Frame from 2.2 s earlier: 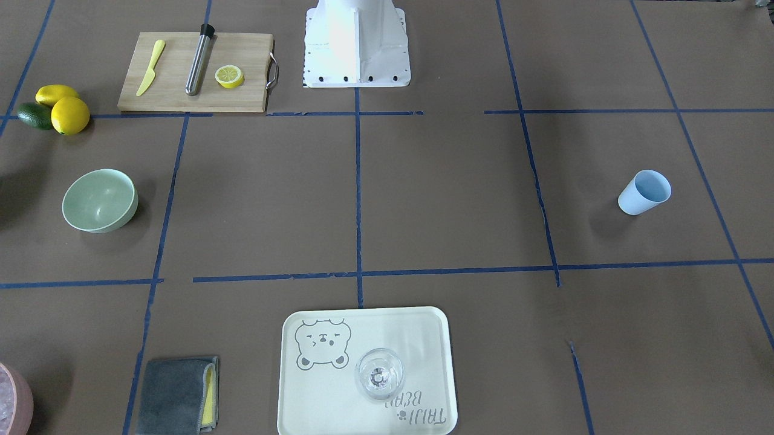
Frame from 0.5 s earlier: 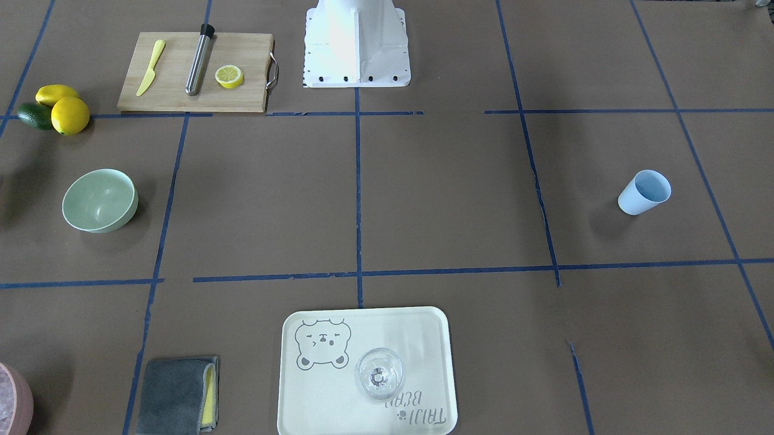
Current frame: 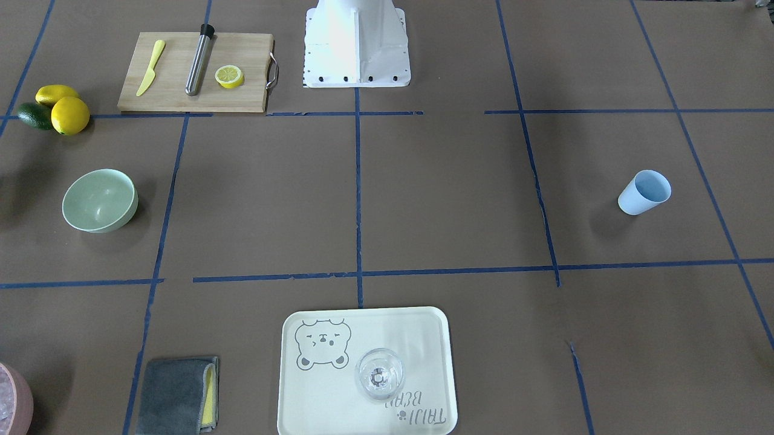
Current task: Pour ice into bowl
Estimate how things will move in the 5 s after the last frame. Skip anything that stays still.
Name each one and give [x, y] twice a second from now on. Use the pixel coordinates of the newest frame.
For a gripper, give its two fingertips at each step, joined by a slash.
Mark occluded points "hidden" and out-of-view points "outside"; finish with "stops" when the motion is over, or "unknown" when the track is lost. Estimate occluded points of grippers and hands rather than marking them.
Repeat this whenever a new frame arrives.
green bowl: [99, 201] [99, 201] [99, 201] [99, 201] [100, 201] [149, 205] [202, 210] [315, 194] [402, 190] [430, 191] [445, 192]
robot's right gripper: outside [20, 196]/outside [82, 199]/[38, 212] [87, 208]/[47, 218] [73, 214]/[67, 216] [89, 218]/[87, 218] [173, 223]/[170, 224] [284, 206]/[282, 207] [371, 196]/[369, 196] [415, 197]/[413, 197] [429, 196]/[407, 198]

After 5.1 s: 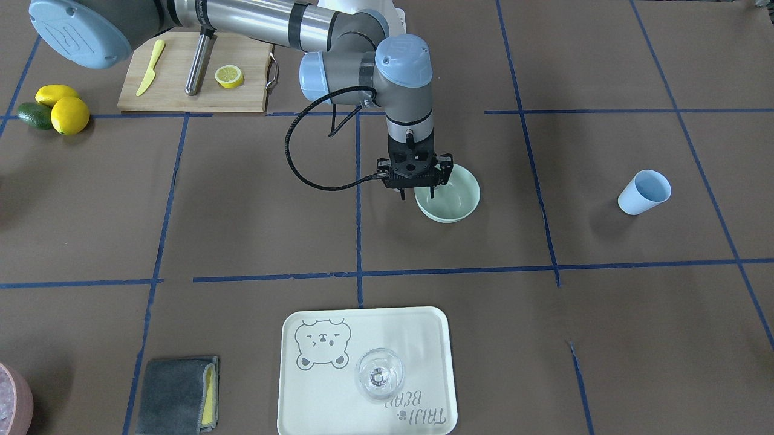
robot's left gripper: outside outside outside outside outside outside/[752, 169] [738, 187]/[684, 178] [692, 177]/[645, 174] [677, 172]/[636, 172] [672, 171]/[632, 173] [662, 183]/[622, 185]
robot's right gripper: [431, 197]/[405, 199] [395, 214]/[346, 218] [220, 233]/[163, 249] outside outside outside outside stops

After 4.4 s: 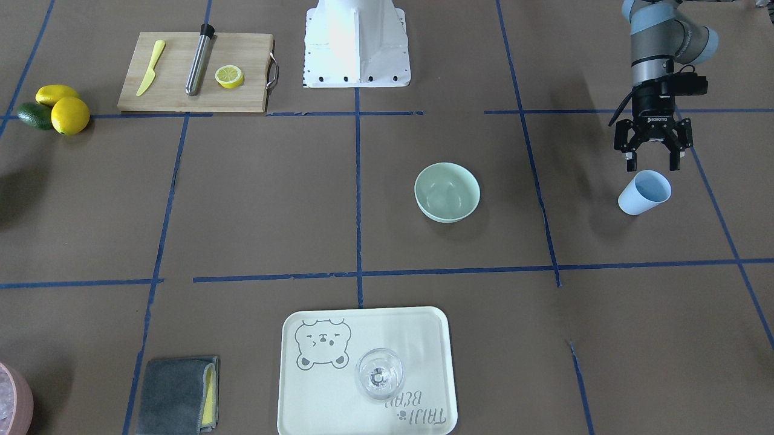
light blue cup: [645, 192] [645, 192] [645, 192] [646, 194] [648, 196] [650, 198] [630, 190] [604, 179] [578, 170] [544, 186] [515, 199]
robot's left gripper: [674, 171]/[634, 172] [665, 180]/[626, 182] [655, 191]/[616, 194] [671, 199]/[634, 204] [665, 209]/[628, 214] [661, 213]/[625, 218] [651, 215]/[623, 218] [618, 205]/[586, 202] [592, 196]/[557, 190] [564, 207]/[530, 205] [540, 222]/[512, 224]

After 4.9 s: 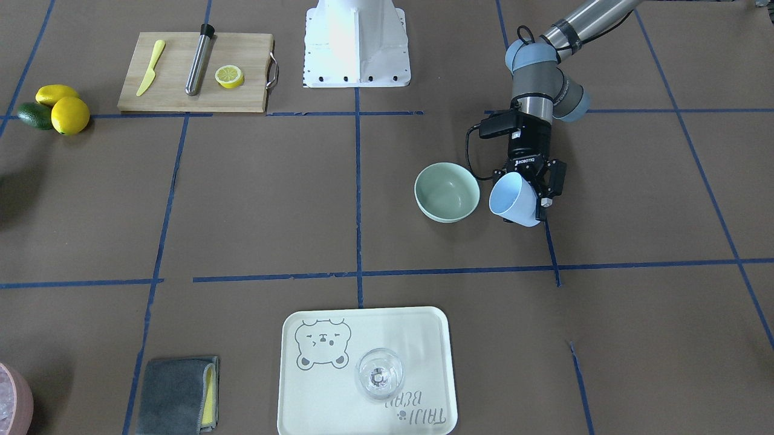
light blue cup: [515, 199] [512, 196] [509, 193] [505, 189] [500, 185] [497, 179] [494, 169] [492, 158] [487, 146] [477, 131] [498, 127]
robot's left gripper: [541, 222]/[512, 224] [529, 218]/[507, 221] [524, 210]/[510, 217] [522, 207]/[515, 216] [512, 199]/[512, 209] [506, 193]/[510, 203] [505, 189]/[509, 200] [504, 181]/[506, 193] [501, 161]/[487, 175] [484, 156]/[451, 152] [485, 157]/[452, 142]

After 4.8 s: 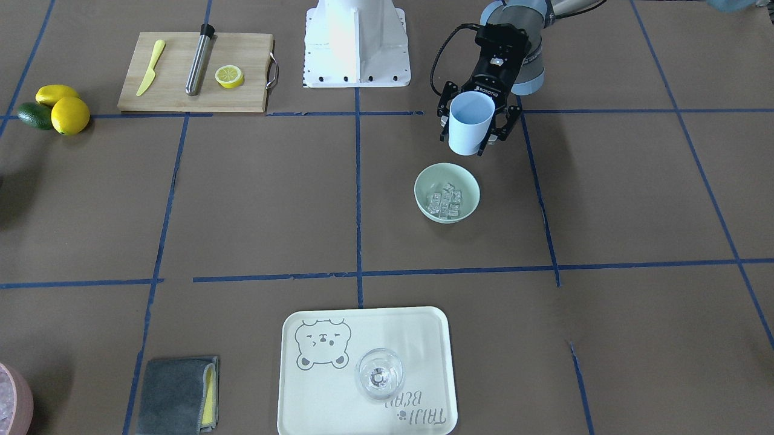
light blue cup: [470, 123] [535, 132] [599, 141] [664, 150] [667, 162] [658, 172] [648, 182] [646, 185] [643, 187] stops
robot's left gripper: [479, 154]/[445, 142] [521, 166]/[489, 153] [614, 169]/[583, 161] [668, 174]/[638, 170] [674, 184]/[646, 182] [659, 196]/[632, 195] [653, 203]/[626, 203] [651, 204]/[624, 205] [650, 204]/[619, 204] [656, 201]/[619, 201] [692, 201]/[653, 202]

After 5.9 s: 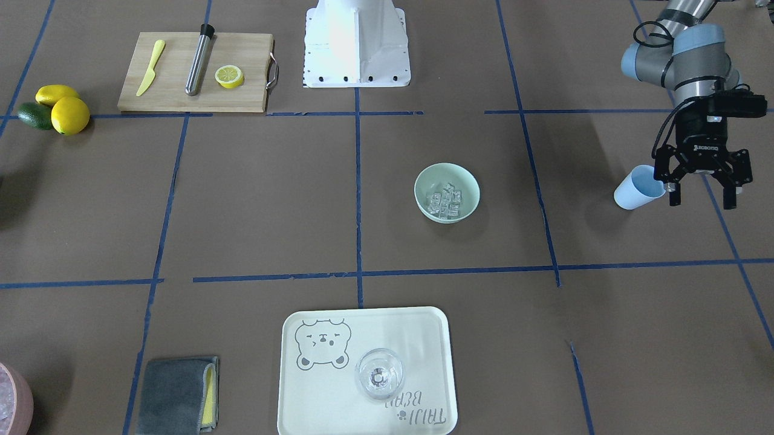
green bowl: [446, 192] [446, 192] [446, 192] [446, 192] [446, 192] [446, 192] [446, 192] [446, 192] [446, 192] [439, 192] [426, 192]
clear ice cubes: [444, 202] [444, 202] [444, 202] [444, 202] [444, 202] [444, 202] [444, 202] [444, 202] [444, 202] [437, 201] [425, 199]
robot's left gripper: [729, 208]/[678, 205] outside/[751, 209] outside outside outside stops
robot's right gripper: outside outside outside outside outside [187, 187]/[136, 212] [355, 195]/[308, 212] [437, 194]/[393, 203] [434, 195]/[400, 200] [424, 197]/[417, 198] [412, 195]/[410, 195]

